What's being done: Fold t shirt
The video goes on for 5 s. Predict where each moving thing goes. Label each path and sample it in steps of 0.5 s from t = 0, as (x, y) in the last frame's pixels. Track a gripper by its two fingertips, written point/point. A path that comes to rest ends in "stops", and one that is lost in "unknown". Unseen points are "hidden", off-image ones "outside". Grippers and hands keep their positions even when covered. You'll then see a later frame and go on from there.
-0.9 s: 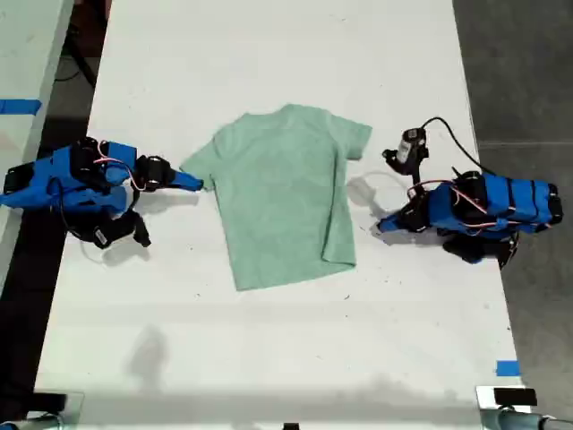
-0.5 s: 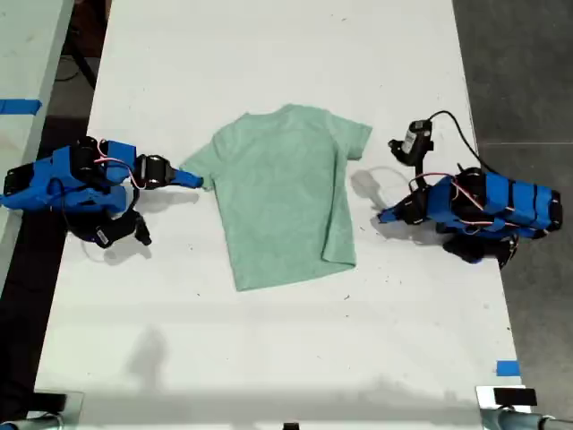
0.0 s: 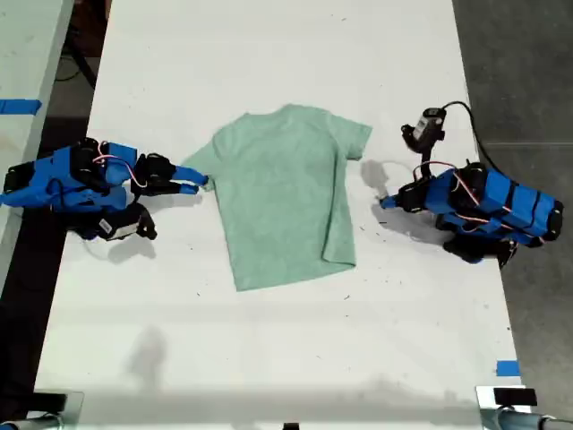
robot's left gripper: (201, 191)/(205, 186) (193, 144)/(194, 143) (191, 143)/(192, 143) (192, 144)/(192, 144) (193, 144)/(193, 144) (193, 145)/(193, 145) (193, 145)/(193, 145) (193, 145)/(193, 145) (187, 145)/(188, 144) (191, 149)/(194, 145) (190, 148)/(193, 145)
robot's right gripper: (387, 202)/(385, 203) (387, 143)/(381, 142) (376, 123)/(359, 122) (377, 124)/(375, 123) (330, 124)/(328, 124) (299, 153)/(297, 153) (337, 117)/(332, 118) (386, 163)/(385, 163) (382, 214)/(381, 215) stops

